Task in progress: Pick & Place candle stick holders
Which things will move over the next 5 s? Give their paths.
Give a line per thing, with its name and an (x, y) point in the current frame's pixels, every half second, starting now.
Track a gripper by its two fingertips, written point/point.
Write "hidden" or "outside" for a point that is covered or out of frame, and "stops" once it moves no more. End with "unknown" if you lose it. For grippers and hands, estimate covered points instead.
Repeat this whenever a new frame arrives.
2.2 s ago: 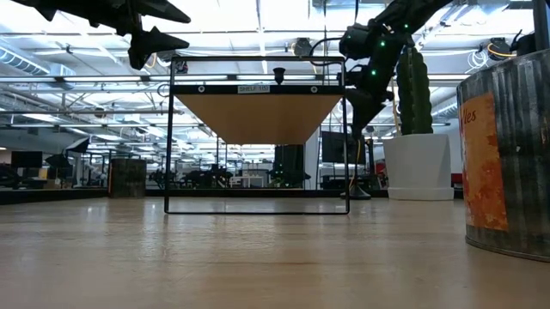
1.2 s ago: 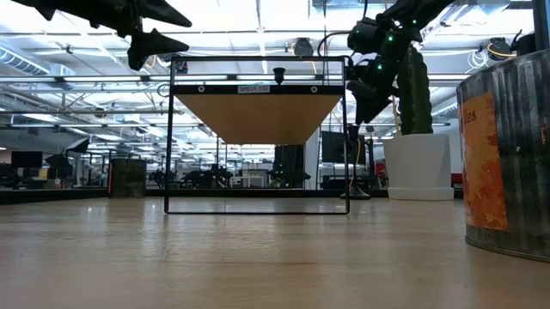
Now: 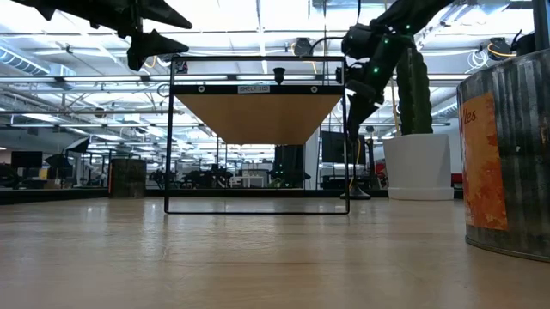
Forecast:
black candlestick holder: (354, 163) (354, 163) (353, 161) (352, 157) (351, 153) (358, 140) (376, 114) (394, 88) (385, 55) (356, 35) (306, 21)
robot's left gripper: (190, 49)/(192, 26) (190, 49)/(192, 26) (190, 49)/(192, 26) (190, 47)/(193, 23) (190, 47)/(193, 23) (193, 40)/(195, 16) (212, 41)/(215, 16) (247, 19)/outside (283, 0)/outside outside outside
robot's right gripper: (347, 126)/(352, 125) (349, 135)/(352, 134) (352, 136)/(353, 135) (354, 129)/(354, 129) (360, 115)/(360, 115) (374, 100)/(374, 100) (390, 73)/(390, 73) (403, 38)/(403, 38) (399, 8)/(399, 8) outside outside

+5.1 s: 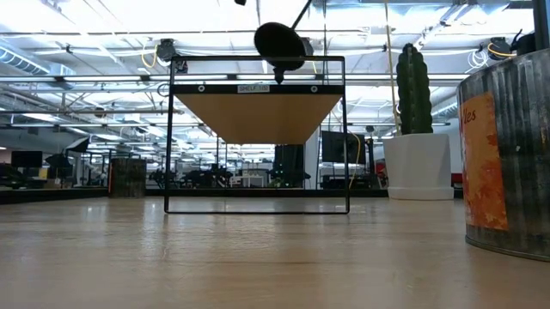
black candlestick holder: (297, 18) (272, 8) (265, 6) (265, 5) (269, 8) (272, 18) (262, 40) (245, 74) (245, 80) (245, 91) (243, 97)
robot's left gripper: outside outside outside outside outside outside (270, 14)/(275, 7) (251, 43)/(257, 40) (248, 55)/(254, 52) (253, 74)/(259, 72) (250, 83)/(257, 80)

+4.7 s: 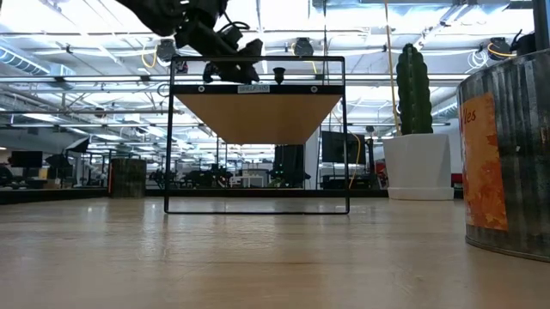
robot's left gripper: (253, 82)/(260, 79) (252, 81)/(257, 79) (254, 77)/(258, 75) (257, 77)/(262, 75) (259, 86)/(264, 84) (259, 87)/(264, 85) (258, 94)/(263, 92) (256, 95)/(266, 91) (255, 89)/(270, 82) (245, 66)/(260, 60) (224, 28)/(238, 18)

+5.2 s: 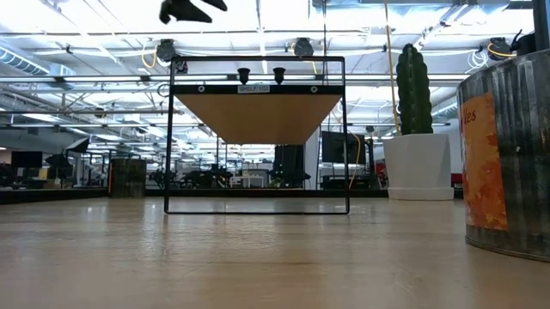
robot's left gripper: (212, 21)/(226, 9) (192, 10)/(194, 8) (197, 15)/(198, 15) (180, 47)/(180, 46) (180, 48)/(181, 45) (178, 39)/(177, 35) (172, 45)/(171, 41) (174, 39)/(173, 35) stops

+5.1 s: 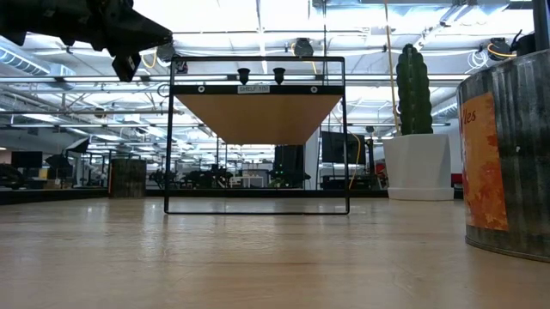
tall black candlestick holder: hidden hidden hidden hidden hidden hidden hidden hidden hidden (388, 43) (342, 41)
robot's left gripper: (173, 36)/(172, 32) (173, 36)/(172, 33) (173, 36)/(172, 32) (173, 36)/(172, 32) (173, 36)/(172, 32) (173, 36)/(172, 32) (173, 36)/(172, 32) (175, 28)/(174, 24) (176, 19)/(175, 15) (178, 23)/(178, 20) (180, 24)/(180, 21)

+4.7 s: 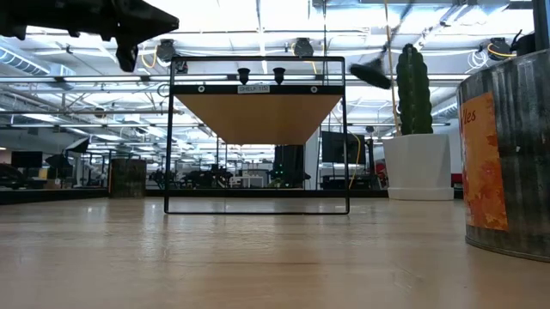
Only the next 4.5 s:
tall black candlestick holder: (388, 43) (312, 39) (288, 53) (289, 71) (288, 73) (289, 74) (288, 82) (280, 86) (278, 86) (266, 92)
robot's right gripper: outside (333, 7)/(333, 8) (310, 29)/(310, 30) (304, 51)/(304, 51) (304, 52)/(304, 53) (302, 51)/(302, 52) (295, 60)/(296, 62) (290, 58)/(291, 60) (289, 58)/(291, 61) (287, 47)/(290, 50)

